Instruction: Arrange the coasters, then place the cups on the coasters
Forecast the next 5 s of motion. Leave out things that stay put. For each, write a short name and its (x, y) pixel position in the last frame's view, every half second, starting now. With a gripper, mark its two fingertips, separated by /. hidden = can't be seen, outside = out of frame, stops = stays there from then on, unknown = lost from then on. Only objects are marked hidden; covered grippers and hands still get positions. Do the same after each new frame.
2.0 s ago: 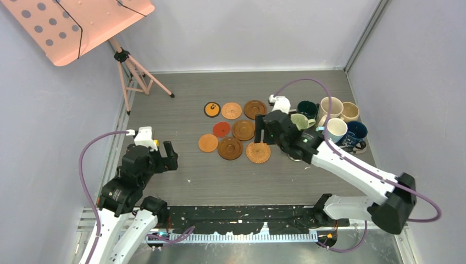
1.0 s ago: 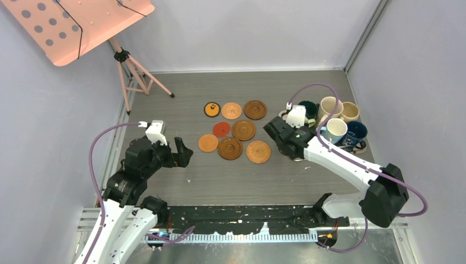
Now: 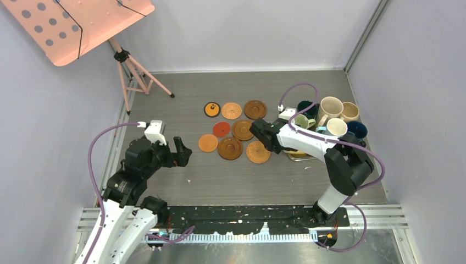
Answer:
yellow mug: (296, 148) (297, 148) (297, 148) hidden hidden (268, 160) (278, 177) (284, 183) (287, 181) (281, 181) (263, 185)
woven orange coaster: (258, 152) (258, 152) (258, 152) (258, 152) (258, 152) (250, 146) stops
robot's left gripper: (169, 148)/(191, 150) (169, 148)/(191, 150) (169, 148)/(191, 150) (169, 148)/(191, 150) (168, 149)/(190, 151) (175, 152)/(194, 156) (184, 154)/(201, 157) (180, 154)/(198, 158) (179, 154)/(197, 159) (179, 154)/(197, 159) (182, 157)/(198, 160)
robot's right gripper: (289, 142)/(300, 144) (291, 140)/(299, 142) (292, 142)/(299, 143) (294, 143)/(298, 143) (288, 144)/(291, 145) (280, 141)/(280, 141) (264, 155)/(274, 153) (257, 175)/(271, 166) (272, 185)/(286, 176) (282, 177)/(289, 173) (282, 172)/(283, 172)

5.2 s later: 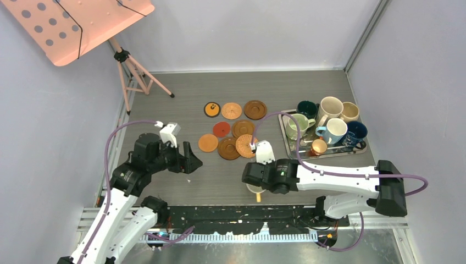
yellow mug: (256, 186) (244, 185) (232, 185) (228, 185) (222, 168) (217, 144) (213, 123) (210, 102) stops
robot's left gripper: (187, 160)/(202, 162) (197, 167)/(209, 168) (203, 174)/(214, 176) (213, 177)/(222, 179) (213, 169)/(214, 169) (198, 120)/(198, 120) (200, 95)/(200, 95) stops
robot's right gripper: (266, 178)/(267, 177) (239, 182)/(241, 182) (233, 175)/(240, 172) (264, 165)/(271, 164) (265, 165)/(274, 164) (260, 165)/(280, 162) (260, 164)/(281, 160) (261, 161)/(283, 158) stops

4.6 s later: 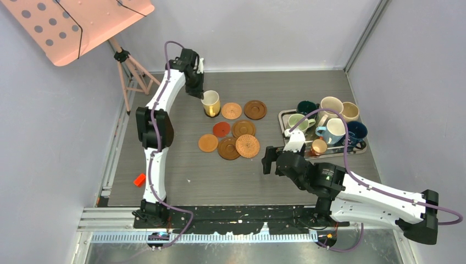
woven orange coaster: (248, 146) (248, 146) (248, 146) (248, 146) (248, 146) (248, 146) (248, 146) (251, 148) (255, 150) stops
robot's left gripper: (202, 96)/(202, 96) (202, 95)/(203, 95) (201, 95)/(202, 95) (201, 95)/(201, 95) (201, 95)/(206, 95) (194, 102)/(202, 102) (184, 138)/(194, 138) (179, 149)/(191, 150) (178, 149)/(191, 150) (178, 149)/(191, 151) (174, 153)/(195, 157)
robot's right gripper: (263, 160)/(285, 157) (264, 160)/(286, 158) (265, 160)/(286, 158) (264, 160)/(286, 158) (264, 160)/(285, 158) (257, 153)/(276, 151) (253, 149)/(256, 148) (251, 148)/(252, 148) (259, 155)/(260, 155) (258, 153)/(259, 153) (273, 122)/(283, 121)

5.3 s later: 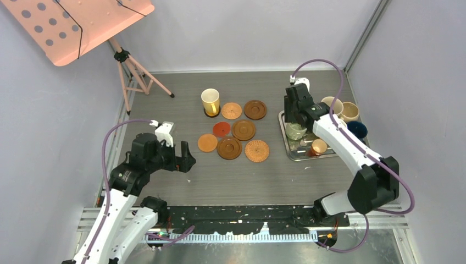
light green mug: (298, 126) (298, 127) (297, 128) (296, 127) (270, 107) (256, 100) stops
robot's right gripper: (290, 117)/(301, 116) (286, 125)/(294, 124) (287, 127)/(290, 126) (287, 124)/(289, 124) (263, 106)/(264, 106) (250, 100)/(251, 99) (249, 103)/(250, 102) (250, 105)/(251, 104) (248, 104)/(254, 99) (275, 94)/(284, 92) (313, 117)/(323, 119)

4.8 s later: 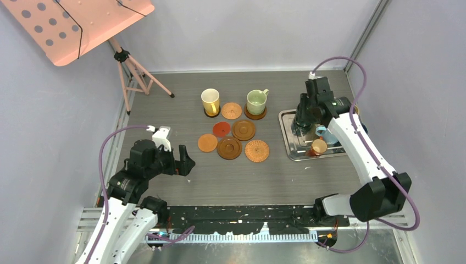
tall beige mug: hidden (329, 112) (329, 112) (329, 113) (329, 114) (330, 112) (332, 109) (327, 95) (292, 91) (254, 97) (238, 104)
robot's right gripper: (302, 119)/(312, 119) (316, 106)/(326, 106) (319, 101)/(328, 100) (320, 103)/(327, 103) (319, 107)/(323, 107) (320, 107)/(322, 107) (325, 101)/(327, 101) (323, 86)/(326, 85) (284, 84)/(286, 83) (242, 88)/(244, 87) (229, 101)/(231, 100)

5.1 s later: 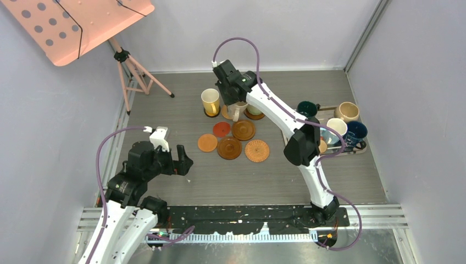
robot's right gripper: (228, 101)/(230, 101) (226, 99)/(228, 98) (226, 100)/(227, 99) (224, 101)/(226, 100) (224, 100)/(226, 99) (221, 97)/(227, 93) (237, 85)/(248, 80) (279, 97)/(290, 93) (306, 97)/(320, 96) (299, 102)/(312, 101) (292, 109)/(303, 108)

